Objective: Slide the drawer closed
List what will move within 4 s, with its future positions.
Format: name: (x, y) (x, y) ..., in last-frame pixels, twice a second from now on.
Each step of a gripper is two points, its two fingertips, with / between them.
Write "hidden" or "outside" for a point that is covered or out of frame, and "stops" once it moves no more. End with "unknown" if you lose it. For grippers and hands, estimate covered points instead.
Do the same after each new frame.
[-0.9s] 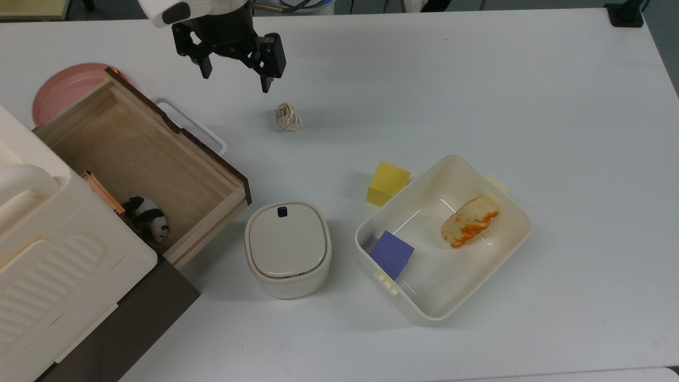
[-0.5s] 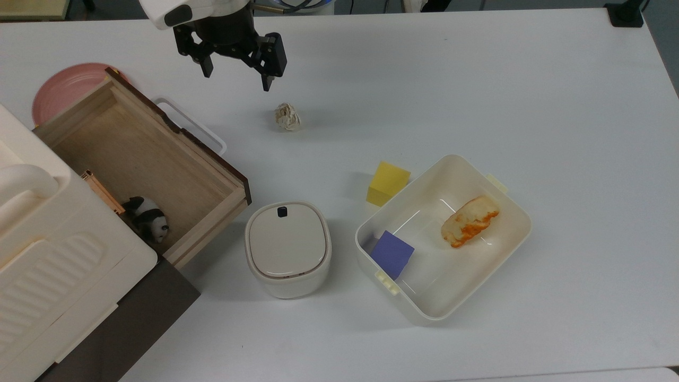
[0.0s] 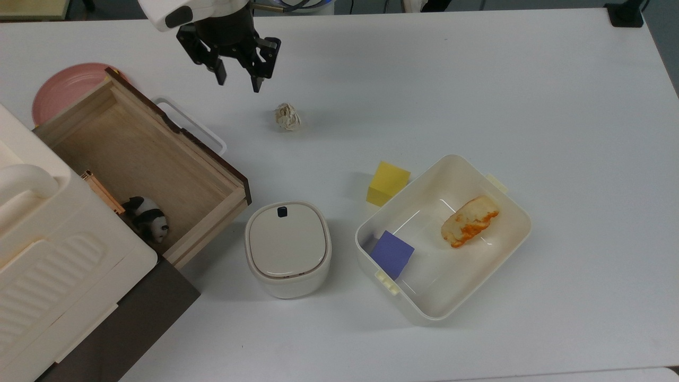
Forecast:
wooden drawer with white handle: (134, 173) (134, 173) (134, 173) (111, 188) (58, 232) (45, 244) (38, 251) stops
panda plush toy: (144, 219) (144, 219) (144, 219) (122, 235) hidden hidden hidden hidden hidden
dark brown cabinet: (76, 291) (76, 291) (76, 291) (65, 300) stops
cream plastic case with handle: (51, 254) (51, 254) (51, 254) (38, 266) stops
gripper: (224, 80)/(257, 86) (243, 84)/(244, 84) (220, 127)/(220, 128) (195, 147)/(195, 147) (129, 169)/(130, 169) (117, 182)/(118, 182) (112, 192)/(113, 193) (184, 120)/(214, 128) (244, 85)/(301, 92)

